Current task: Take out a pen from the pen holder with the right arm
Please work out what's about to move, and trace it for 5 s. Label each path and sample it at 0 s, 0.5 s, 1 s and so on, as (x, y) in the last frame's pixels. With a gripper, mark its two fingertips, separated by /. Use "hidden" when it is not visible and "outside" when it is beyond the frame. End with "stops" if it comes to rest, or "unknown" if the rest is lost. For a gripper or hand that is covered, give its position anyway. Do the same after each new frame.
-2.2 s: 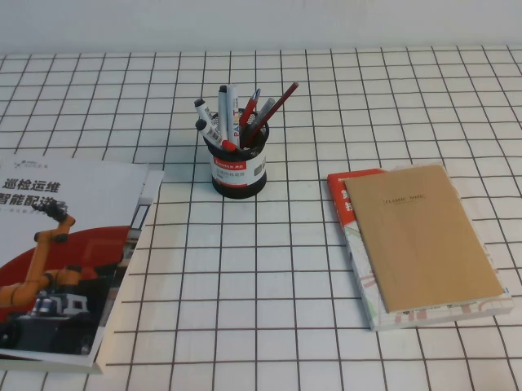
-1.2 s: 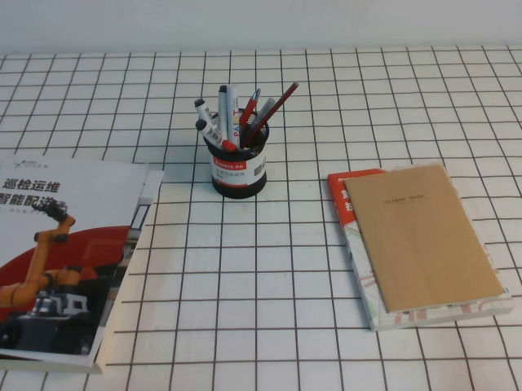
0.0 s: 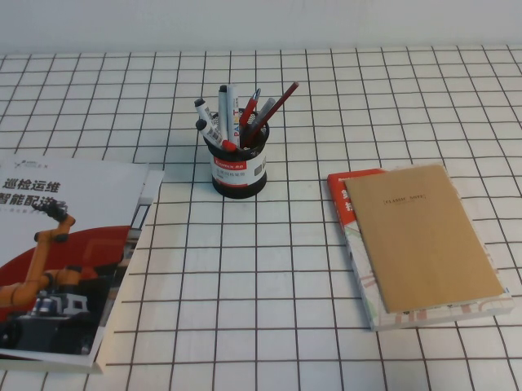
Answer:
dark red pencil: (262, 127) (262, 127) (262, 127) (262, 127) (262, 127) (262, 127) (261, 118) (259, 94) (257, 71) (262, 63) (278, 144)
black robot gripper: outside outside outside (300, 86)/(332, 93) (289, 66)/(321, 77) (284, 78)/(314, 89) (276, 71)/(302, 82) (276, 46)/(297, 53) (275, 20)/(291, 25) (275, 11)/(288, 13) (279, 85)/(290, 87)

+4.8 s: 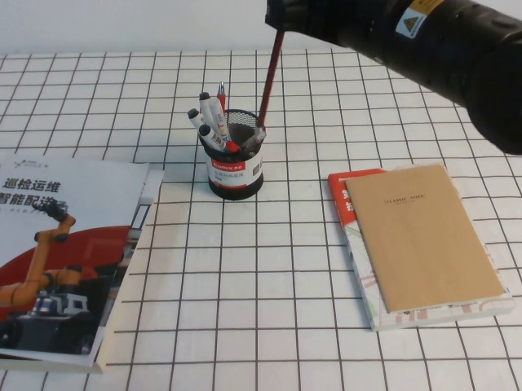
dark red pencil: (272, 71) (288, 255) (297, 270) (301, 266) (293, 267) stops
black robot gripper: (276, 20)/(287, 21) (283, 182)/(295, 185) (285, 209)/(297, 208) (287, 208)/(299, 207) (277, 210)/(304, 211) (302, 191)/(328, 191) (473, 274)/(501, 275) outside outside outside outside

